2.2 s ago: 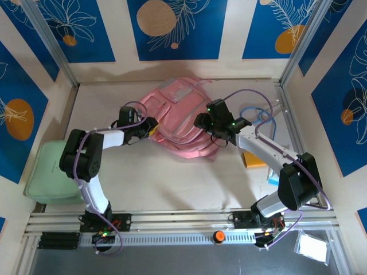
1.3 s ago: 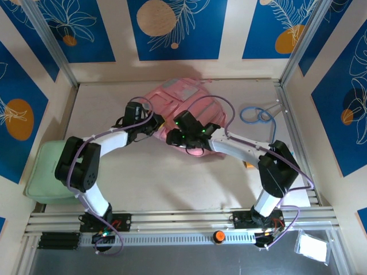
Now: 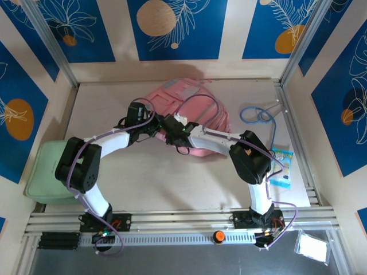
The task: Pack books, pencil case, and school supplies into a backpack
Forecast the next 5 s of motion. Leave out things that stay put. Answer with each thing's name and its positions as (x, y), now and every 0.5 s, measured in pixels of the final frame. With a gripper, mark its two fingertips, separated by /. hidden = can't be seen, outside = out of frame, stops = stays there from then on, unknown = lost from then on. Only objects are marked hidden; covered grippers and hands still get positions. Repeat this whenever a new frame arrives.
pink backpack: (188, 116) (187, 116) (186, 115) (185, 115) (185, 114) (181, 114) (175, 115) stops
left gripper: (166, 124)/(165, 122) (165, 123)/(164, 121) (165, 122)/(164, 121) (164, 121)/(162, 120) (162, 120)/(161, 118) (153, 125)/(154, 120) (140, 133)/(143, 124) (145, 137)/(149, 127) (154, 130)/(153, 128) stops
right gripper: (168, 135)/(167, 133) (177, 138)/(176, 136) (187, 141)/(186, 139) (188, 142)/(187, 140) (191, 143)/(190, 141) (184, 141)/(183, 139) (169, 135)/(168, 133) (160, 136)/(158, 132) (159, 135)/(158, 133) (174, 135)/(173, 133) (188, 132)/(187, 131)

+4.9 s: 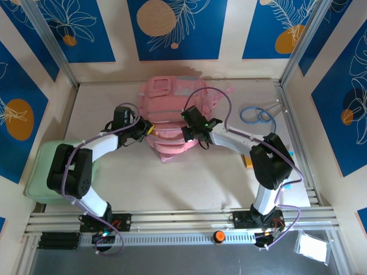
left gripper: (154, 128)/(153, 126) (151, 128)/(150, 127) (146, 129)/(144, 127) (152, 129)/(150, 127) (159, 129)/(156, 127) (164, 129)/(161, 127) (163, 131)/(159, 129) stops
right gripper: (186, 134)/(185, 132) (196, 126)/(195, 124) (200, 117)/(198, 115) (199, 116)/(197, 112) (197, 114)/(196, 109) (197, 114)/(195, 106) (196, 114)/(194, 106) (190, 109)/(187, 102) (186, 111)/(183, 104) (186, 122)/(184, 116) (185, 123)/(183, 118)

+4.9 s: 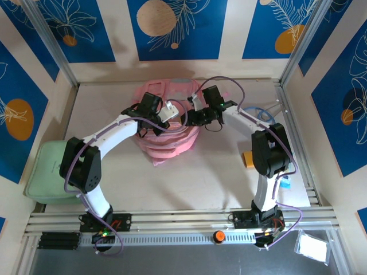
left gripper: (161, 131)/(159, 129) (161, 131)/(159, 129) (161, 131)/(159, 129) (161, 130)/(159, 129) (163, 129)/(161, 128) (171, 130)/(169, 125) (171, 131)/(171, 123) (180, 131)/(177, 127) (189, 132)/(184, 131) (188, 133)/(185, 132) (185, 134)/(183, 132)
right gripper: (185, 123)/(183, 117) (185, 123)/(183, 121) (185, 125)/(184, 123) (188, 127)/(187, 125) (190, 132)/(189, 130) (193, 138)/(190, 132) (197, 126)/(196, 119) (204, 125)/(202, 118) (212, 124)/(208, 117) (212, 124)/(208, 117) (201, 121)/(195, 115)

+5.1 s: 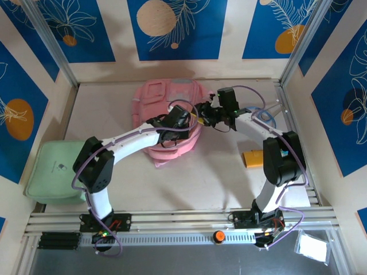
pink backpack: (169, 119) (169, 119) (174, 119) (179, 120) (185, 120) stops
left gripper: (184, 134)/(182, 132) (183, 133)/(181, 132) (182, 134)/(181, 133) (182, 135)/(180, 134) (181, 136)/(180, 135) (182, 137)/(181, 135) (173, 136)/(171, 135) (167, 132)/(166, 126) (168, 130)/(168, 124) (170, 129)/(170, 123) (171, 129)/(171, 123)
right gripper: (198, 121)/(192, 114) (193, 123)/(188, 119) (197, 125)/(191, 119) (201, 127)/(195, 120) (204, 129)/(198, 120) (200, 124)/(198, 122) (203, 124)/(201, 122) (221, 123)/(215, 117) (252, 157)/(244, 147) (258, 166)/(253, 156) (257, 163)/(253, 152)

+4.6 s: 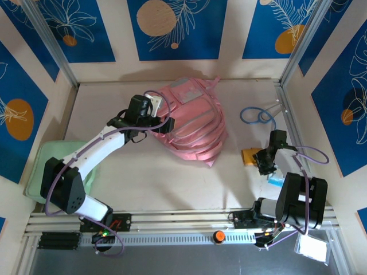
yellow wallet: (253, 156) (252, 154) (251, 154) (249, 151) (239, 129) (226, 127) (214, 124) (206, 123) hidden hidden hidden
left gripper: (170, 129)/(170, 123) (171, 129)/(171, 123) (173, 129)/(173, 122) (182, 134)/(184, 127) (196, 135)/(195, 132) (192, 129)/(192, 127) (189, 124)/(189, 121) (187, 120)/(186, 117) (185, 120)/(185, 115) (183, 120)/(183, 113) (173, 125)/(172, 118)
right gripper: (258, 167)/(254, 156) (257, 162)/(253, 151) (254, 160)/(251, 152) (252, 155)/(251, 151) (244, 135)/(243, 132) (233, 132)/(231, 129) (222, 129)/(220, 126) (216, 127)/(213, 124) (217, 129)/(213, 124) (219, 131)/(213, 123) (215, 132)/(209, 124)

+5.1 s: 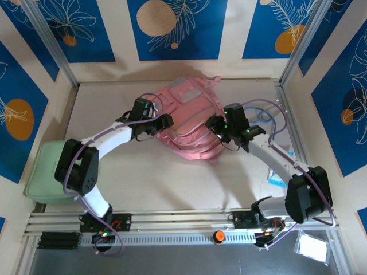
pink backpack: (188, 118) (189, 118) (192, 117) (195, 116) (196, 116) (196, 116) (196, 116) (196, 115) (192, 115) (184, 119) (177, 121)
left gripper: (170, 127)/(169, 120) (170, 129)/(168, 122) (174, 123)/(173, 121) (180, 121)/(178, 119) (180, 120)/(179, 118) (180, 120)/(179, 118) (182, 120)/(181, 118) (181, 119)/(179, 117) (175, 118)/(174, 116) (152, 125)/(156, 118) (149, 131)/(153, 124)
right gripper: (214, 132)/(208, 124) (207, 134)/(201, 127) (191, 139)/(186, 133) (184, 134)/(181, 129) (182, 131)/(180, 128) (181, 129)/(180, 127) (194, 136)/(193, 135) (195, 135)/(194, 133) (202, 127)/(201, 125) (179, 130)/(178, 128) (159, 132)/(158, 130)

